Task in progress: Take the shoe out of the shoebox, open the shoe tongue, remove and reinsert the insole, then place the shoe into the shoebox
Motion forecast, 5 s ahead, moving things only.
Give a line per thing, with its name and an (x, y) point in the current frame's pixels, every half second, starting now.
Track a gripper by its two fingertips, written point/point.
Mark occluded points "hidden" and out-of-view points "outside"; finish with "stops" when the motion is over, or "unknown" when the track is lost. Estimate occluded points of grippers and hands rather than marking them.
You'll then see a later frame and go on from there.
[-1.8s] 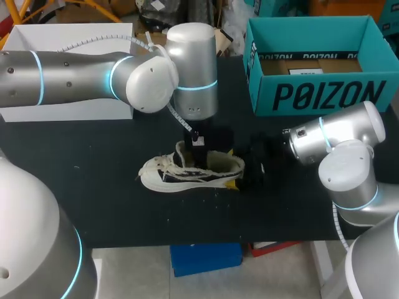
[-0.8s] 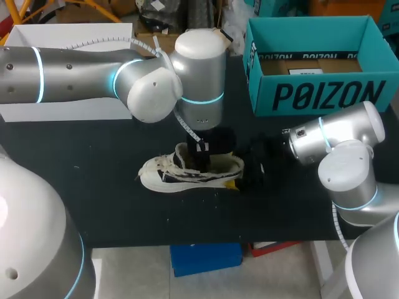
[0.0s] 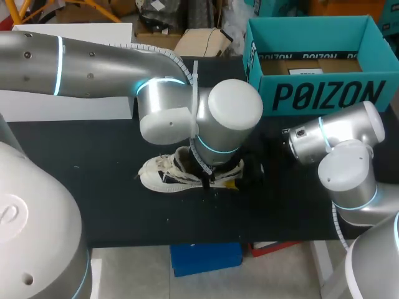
robot's left gripper: (195, 173)/(196, 181) (192, 171)/(192, 176) (193, 175)/(194, 177) (194, 177)/(194, 178) (195, 176)/(195, 177) (195, 174)/(195, 174) (197, 168)/(197, 171) (201, 167)/(200, 180) (210, 162)/(208, 175) (221, 158)/(218, 170) (223, 165)/(223, 168)

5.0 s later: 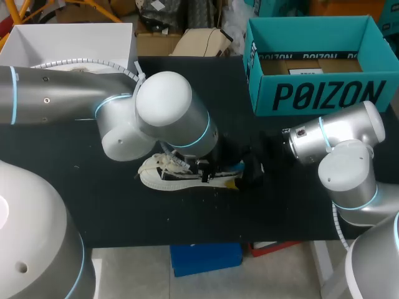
blue and white insole: (198, 170) (209, 163) (225, 140) (224, 126) (222, 113) (226, 97) (230, 82) (230, 79) (230, 75) stops
robot's left gripper: (223, 165)/(223, 168) (235, 159)/(235, 162) (249, 131)/(249, 135) (233, 123)/(232, 126) (234, 105)/(234, 108) (231, 79)/(231, 82) (231, 52)/(231, 54) (230, 39)/(230, 41) stops
robot's right gripper: (224, 184)/(223, 163) (224, 184)/(223, 163) (224, 184)/(223, 163) (224, 184)/(223, 163) (224, 184)/(223, 163) (224, 184)/(223, 163) (224, 184)/(223, 163) (224, 184)/(223, 163) (226, 184)/(224, 159) (231, 176)/(227, 152) (226, 178)/(222, 153)

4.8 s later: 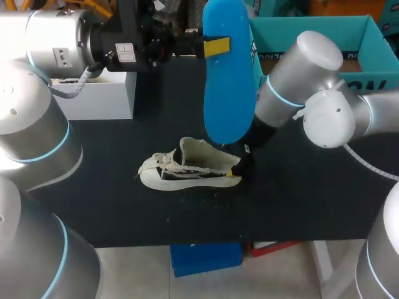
robot's right gripper: (228, 176)/(224, 151) (224, 177)/(220, 152) (221, 176)/(218, 151) (218, 177)/(214, 152) (216, 174)/(213, 148) (225, 178)/(223, 152) (228, 181)/(227, 157) (230, 184)/(228, 160) (233, 184)/(230, 159) (234, 165)/(230, 140) (218, 161)/(213, 136)

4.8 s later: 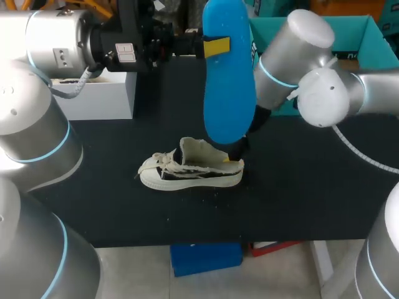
black and white canvas shoe: (191, 168) (191, 168) (191, 168) (191, 168) (192, 168) (196, 158) (210, 131) (213, 128) (207, 133) (204, 144) (205, 148)
robot's right gripper: (224, 162)/(219, 137) (210, 162)/(206, 137) (201, 163)/(197, 138) (199, 159)/(197, 145) (199, 152)/(198, 151) (201, 146)/(201, 145) (217, 110)/(218, 109) (218, 112)/(219, 111) (215, 120)/(216, 119) (209, 131)/(210, 131) (212, 141)/(213, 140)

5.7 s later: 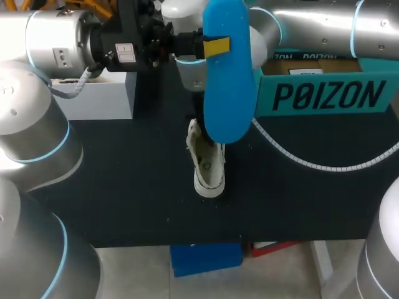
blue and white insole: (229, 73) (229, 73) (229, 73) (229, 73) (228, 80) (227, 89) (226, 98) (227, 103) (226, 114) (222, 131) (217, 145)
robot's left gripper: (229, 41)/(229, 43) (229, 41)/(229, 43) (229, 41)/(229, 43) (229, 41)/(229, 43) (229, 41)/(229, 43) (234, 50)/(233, 52) (234, 87)/(234, 91) (236, 88)/(235, 92) (233, 121)/(233, 125) (227, 133)/(227, 136) (224, 164)/(223, 166)
robot's right gripper: (215, 146)/(224, 145) (208, 118)/(239, 122) (217, 108)/(247, 117) (227, 104)/(250, 122) (233, 97)/(246, 120) (238, 97)/(241, 120) stops

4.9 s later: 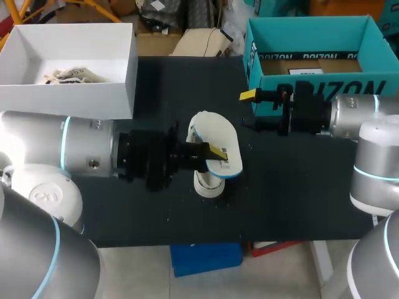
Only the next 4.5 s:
blue and white insole: (218, 144) (213, 148) (208, 152) (204, 151) (203, 144) (201, 136) stops
robot's left gripper: (225, 157)/(225, 160) (222, 174)/(221, 176) (220, 176)/(219, 178) (209, 170)/(209, 171) (208, 158)/(208, 159) stops
robot's right gripper: (240, 98)/(241, 120) (240, 98)/(241, 120) (240, 98)/(241, 120) (240, 98)/(241, 120) (240, 98)/(241, 120) (233, 106)/(235, 127) (218, 115)/(221, 130) (209, 122)/(211, 133) (202, 124)/(204, 132) (200, 129)/(200, 130)

